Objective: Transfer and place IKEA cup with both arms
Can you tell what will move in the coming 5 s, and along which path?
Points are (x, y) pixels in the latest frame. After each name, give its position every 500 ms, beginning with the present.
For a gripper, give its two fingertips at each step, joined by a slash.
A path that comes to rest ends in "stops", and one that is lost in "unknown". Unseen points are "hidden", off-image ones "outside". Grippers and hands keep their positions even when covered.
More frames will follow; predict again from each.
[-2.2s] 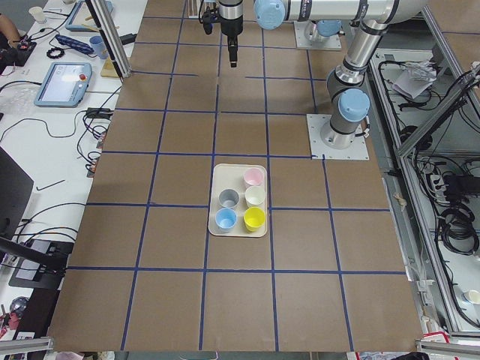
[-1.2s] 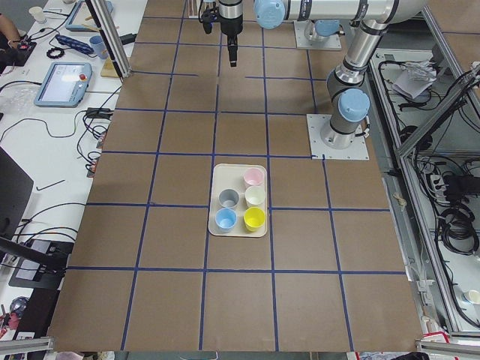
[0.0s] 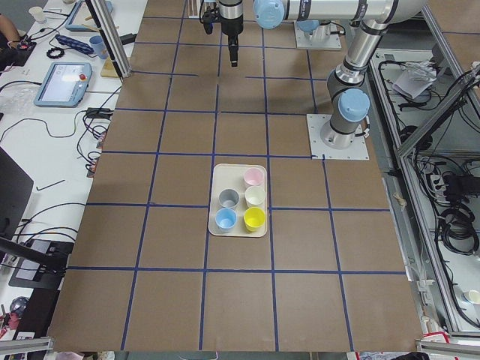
robot's left gripper: (234, 67)/(233, 51) (235, 67)/(234, 52) (237, 70)/(236, 54) (236, 70)/(235, 55) (237, 69)/(236, 54) (237, 70)/(236, 55) (238, 70)/(237, 55) (238, 71)/(237, 55) (238, 71)/(237, 55) (237, 71)/(236, 55) (234, 58)/(233, 40)

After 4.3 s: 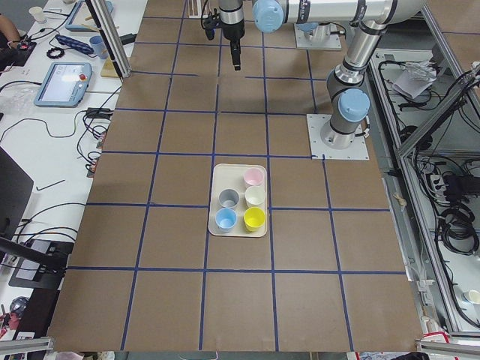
robot's left gripper: (238, 71)/(237, 55) (235, 67)/(234, 50) (234, 43)/(232, 21) (234, 23)/outside (229, 12)/outside (220, 2)/outside outside outside outside outside outside

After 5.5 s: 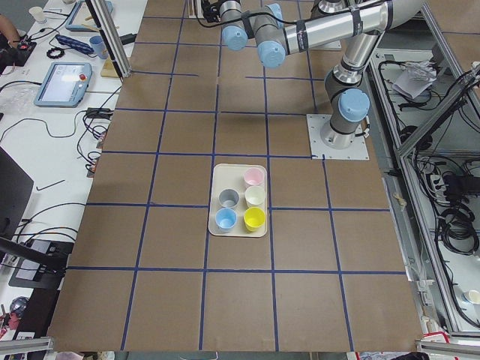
light blue cup: hidden hidden hidden hidden (221, 69) (229, 110) (228, 133) (227, 155) (226, 170) (225, 177) (229, 176)
robot's left gripper: outside outside outside (213, 18)/(212, 17) (217, 60)/(217, 60) (228, 101)/(228, 100) (228, 129)/(228, 129) (232, 156)/(232, 156) (229, 167)/(229, 167) (229, 172)/(229, 171) (230, 175)/(232, 161)

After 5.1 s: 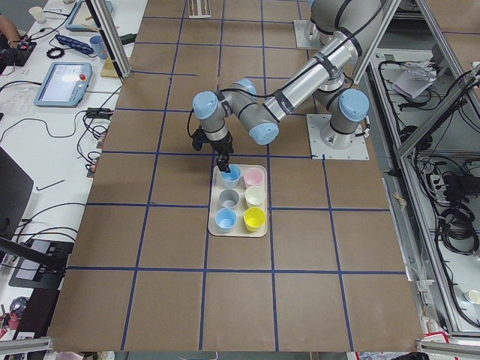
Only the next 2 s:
robot's left gripper: (229, 173)/(232, 156) (225, 142)/(225, 123) (223, 93)/(226, 76) (233, 67)/(236, 52) (238, 63)/(241, 48)

